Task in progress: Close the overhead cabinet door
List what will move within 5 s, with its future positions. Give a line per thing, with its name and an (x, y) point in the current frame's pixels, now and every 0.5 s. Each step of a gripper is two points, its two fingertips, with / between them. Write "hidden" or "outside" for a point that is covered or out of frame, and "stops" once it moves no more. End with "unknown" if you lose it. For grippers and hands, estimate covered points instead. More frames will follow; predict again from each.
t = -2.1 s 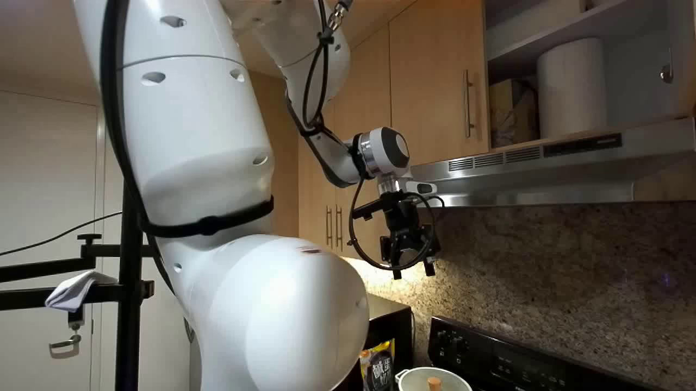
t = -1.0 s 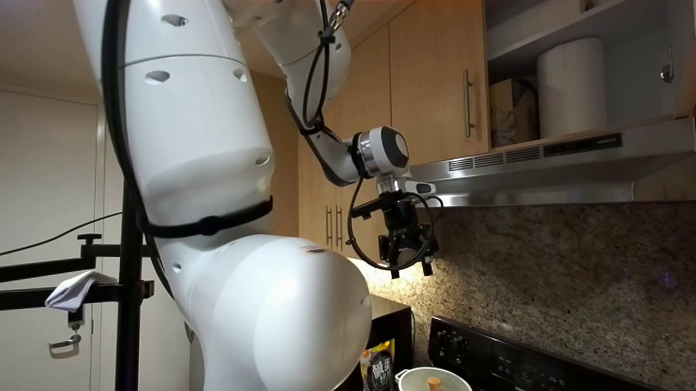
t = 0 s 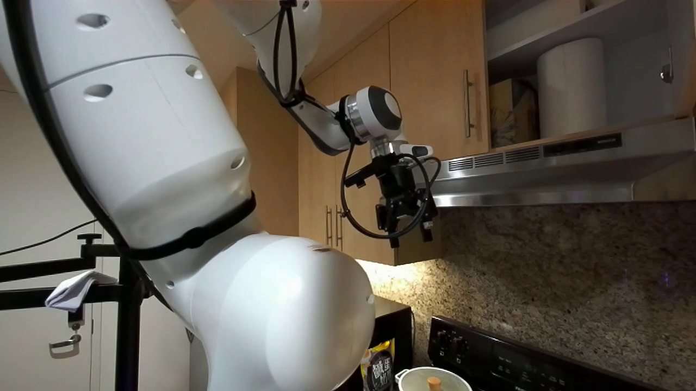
gripper: (428, 242)/(398, 248) (436, 237)/(405, 247) (456, 206)/(425, 219) (461, 193)/(431, 207) (462, 189)/(432, 203) (479, 161)/(448, 177) (503, 135)/(472, 154) (498, 133)/(472, 151) (508, 116)/(481, 136) (547, 52)/(518, 87) (576, 18)/(543, 61)

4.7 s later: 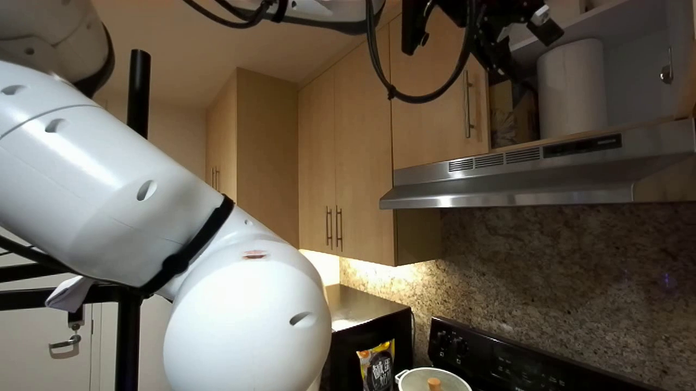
wooden cabinet door with metal handle: (686, 52) (686, 52) (686, 52) (686, 52) (686, 52) (686, 52) (686, 52) (685, 52) (674, 47) (654, 40) (639, 39)
gripper: (555, 40)/(525, 78) (581, 11)/(548, 56) outside/(558, 46) outside outside outside outside outside outside outside outside

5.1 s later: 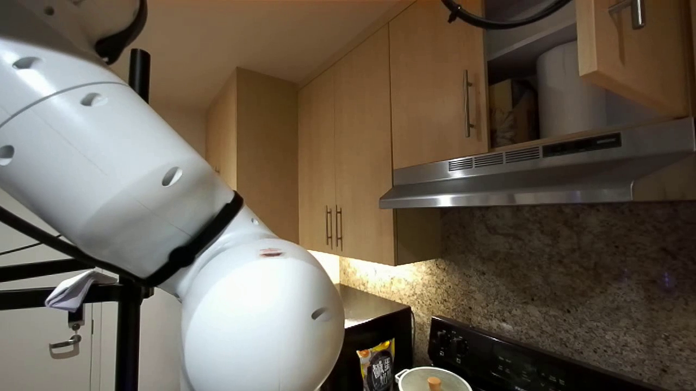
wooden cabinet door with metal handle: (635, 39) (622, 40) (609, 41) (602, 41) (598, 41) (598, 41) (598, 41) (596, 42) (588, 44) (585, 45) (582, 46)
gripper: outside outside outside outside/(476, 7) outside outside outside outside outside outside (518, 27)/(491, 27)

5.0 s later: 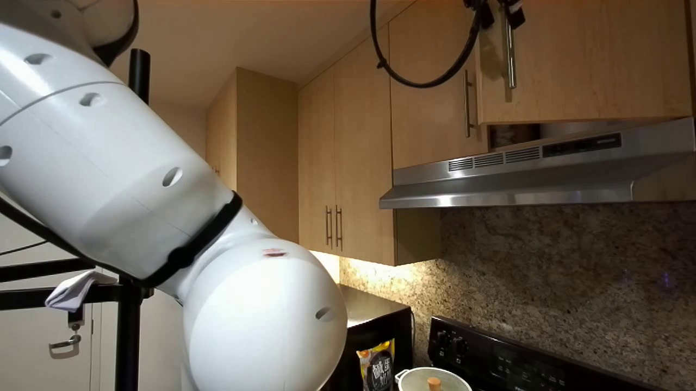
gripper: (518, 27)/(491, 27) (508, 41)/(485, 39) (521, 39)/(498, 38) (539, 1)/(508, 7) outside (577, 19)/(549, 18) (566, 43)/(541, 42) (549, 68)/(528, 63) (529, 91)/(512, 84) (520, 105)/(506, 95) (532, 100)/(517, 90)

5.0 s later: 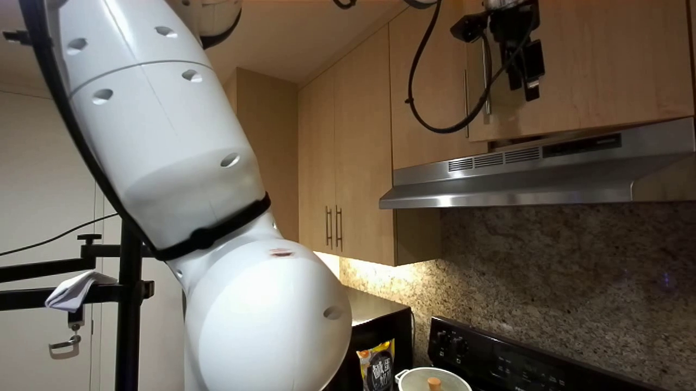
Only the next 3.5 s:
gripper: (532, 100)/(517, 90) (562, 69)/(542, 64) (591, 45)/(556, 55) (591, 42)/(555, 55) (579, 48)/(544, 60) (516, 97)/(485, 109) (481, 136)/(440, 144) (476, 146)/(431, 152)

